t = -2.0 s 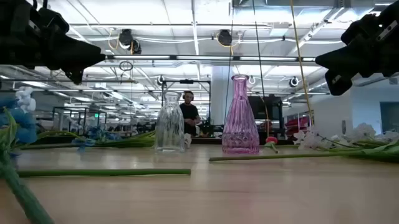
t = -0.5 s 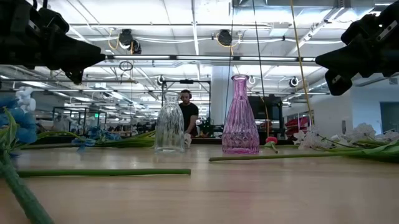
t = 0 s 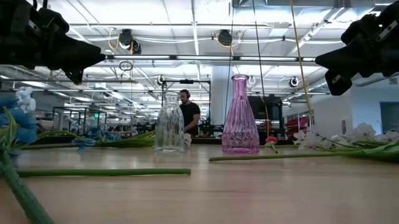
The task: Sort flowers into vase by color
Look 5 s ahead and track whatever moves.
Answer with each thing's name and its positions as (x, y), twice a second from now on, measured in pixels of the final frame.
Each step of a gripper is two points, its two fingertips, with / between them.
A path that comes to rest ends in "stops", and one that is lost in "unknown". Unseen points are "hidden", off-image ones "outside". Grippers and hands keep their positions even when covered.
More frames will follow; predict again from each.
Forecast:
robot's right gripper: (316, 61)/(316, 61) (306, 67)/(306, 67) (304, 70)/(304, 70) (302, 70)/(302, 70) (291, 49)/(291, 49) (290, 82)/(290, 82) (319, 102)/(319, 102) (348, 84)/(348, 84) (373, 78)/(373, 78) (377, 114)/(392, 113) (362, 153)/outside

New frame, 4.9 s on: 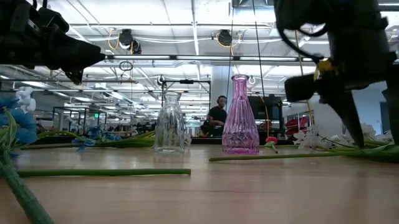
red tulip: (310, 147) (346, 154) (337, 124) (308, 95) (281, 70) (257, 48) (252, 38) (252, 25) (251, 23) (245, 36) (243, 48)
white flower bunch: (352, 142) (324, 143) (315, 144) stops
robot's right gripper: (364, 145)/outside (353, 166)/(370, 165) (325, 127)/(326, 127) (317, 71)/(318, 71) (262, 47)/(262, 47) (246, 42)/(246, 42) (253, 18)/(253, 18) outside outside (242, 14)/(242, 14) (239, 29)/(239, 31)

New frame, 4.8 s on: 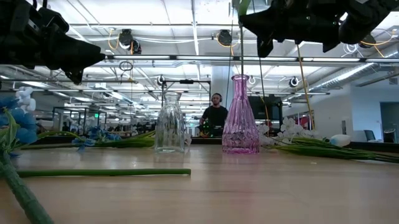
red tulip: (242, 44) (244, 54) (245, 64) (245, 73) (242, 80) stops
robot's left gripper: (103, 57)/(99, 50) (103, 57)/(99, 50) (103, 57)/(99, 50) (103, 57)/(99, 50) (103, 57)/(99, 50) (103, 57)/(99, 50) (103, 57)/(99, 50) (103, 58)/(99, 49) (109, 52)/(108, 44) (134, 51)/(137, 45) (149, 68)/(156, 64)
robot's right gripper: (239, 21)/(239, 21) (240, 37)/(239, 39) (242, 41)/(241, 44) (244, 38)/(240, 50) (251, 53)/(251, 64) (282, 72)/(288, 78) (301, 81)/(305, 84) (311, 84)/(311, 84) (307, 102)/(307, 102) (304, 104)/(304, 104) (303, 103)/(303, 103)

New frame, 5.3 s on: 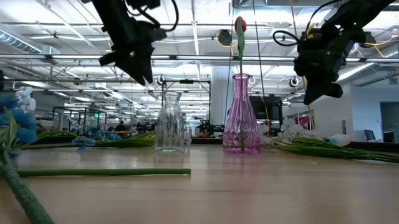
white flower bunch: (128, 142) (128, 142) (128, 142) (128, 142) (129, 133) (146, 82) (169, 28) (178, 25) (179, 33) (181, 51) (184, 59)
robot's left gripper: (144, 85)/(151, 83) (143, 103)/(149, 102) (137, 134)/(142, 133) (139, 138)/(146, 139) (139, 149)/(140, 149) (161, 78)/(161, 78) (177, 13)/(178, 12) (182, 10)/(183, 9) (184, 17)/(185, 17) (185, 37)/(187, 36) (186, 44)/(190, 43)

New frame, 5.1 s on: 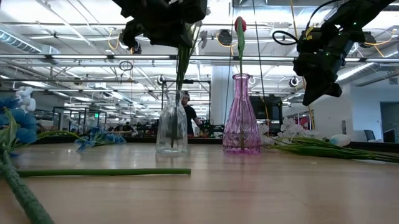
white flower bunch: (184, 60) (187, 60) (190, 60) stops
robot's left gripper: (187, 44)/(191, 43) (193, 47)/(197, 46) (190, 49)/(202, 44) (182, 25)/(196, 17) outside (143, 17)/(155, 3) (113, 58)/(129, 51) (99, 75)/(115, 76) (93, 83)/(108, 85) (91, 101)/(105, 104) (89, 137)/(105, 139)

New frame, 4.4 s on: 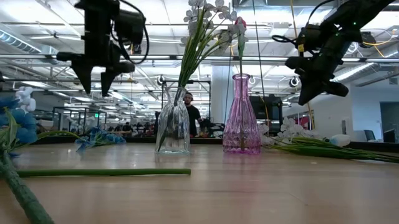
blue flower sprig: (101, 137) (102, 138) (103, 139) (138, 109) (187, 28) (225, 7) (262, 4) (277, 2) (274, 4) (278, 6) (288, 7)
robot's left gripper: (89, 94)/(104, 97) (89, 131)/(105, 133) (93, 149)/(103, 150) (135, 122)/(136, 122) (189, 19)/(189, 19) outside outside outside outside outside outside
robot's right gripper: (300, 105)/(300, 105) (298, 104)/(298, 104) (297, 103)/(297, 103) (298, 104)/(298, 104) (296, 100)/(296, 100) (285, 25)/(285, 25) outside outside outside outside outside

